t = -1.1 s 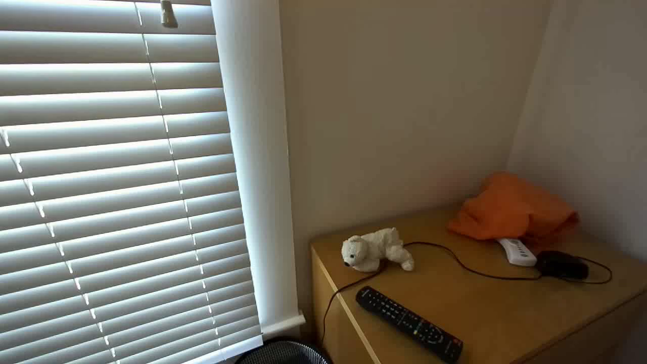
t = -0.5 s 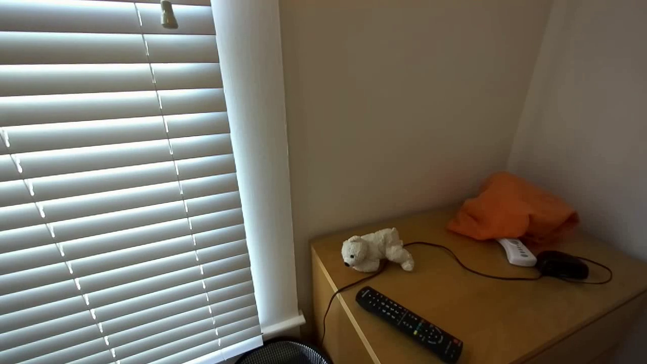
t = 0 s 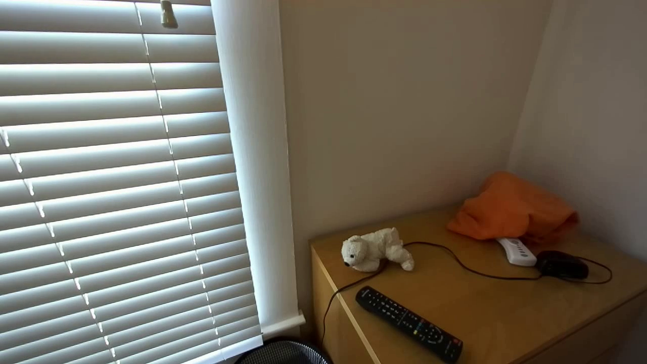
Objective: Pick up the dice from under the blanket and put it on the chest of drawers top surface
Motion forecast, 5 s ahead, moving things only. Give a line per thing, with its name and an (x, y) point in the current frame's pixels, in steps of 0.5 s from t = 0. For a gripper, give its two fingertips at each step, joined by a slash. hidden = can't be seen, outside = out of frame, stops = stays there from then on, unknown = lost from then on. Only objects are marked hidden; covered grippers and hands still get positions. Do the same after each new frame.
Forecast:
gripper: outside outside (630, 204)/(594, 211) (610, 210)/(573, 214) (606, 213)/(570, 216) (604, 211)/(569, 215) (588, 227)/(554, 232) (575, 235)/(543, 240) (562, 244)/(539, 245) (543, 247)/(531, 247) (536, 246)/(527, 246)

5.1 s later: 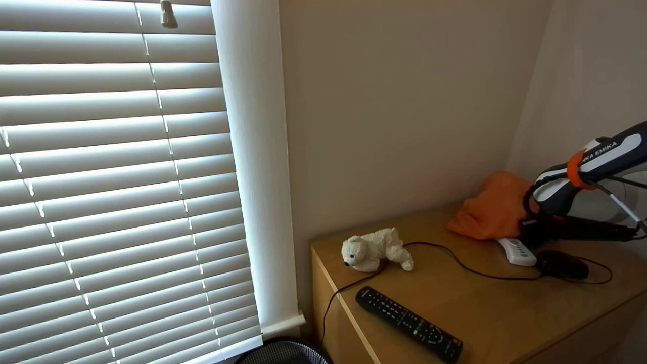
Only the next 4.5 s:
small red dice: hidden hidden hidden hidden hidden hidden (462, 281) (470, 283) (485, 285) (499, 287)
gripper: (535, 245)/(525, 245) (528, 242)/(520, 242) (532, 240)/(526, 240) (565, 240)/(557, 240) (548, 241)/(541, 240) (504, 242)/(498, 240) (479, 236)/(470, 232) (499, 234)/(475, 227) (538, 246)/(506, 246) (568, 230)/(533, 235)

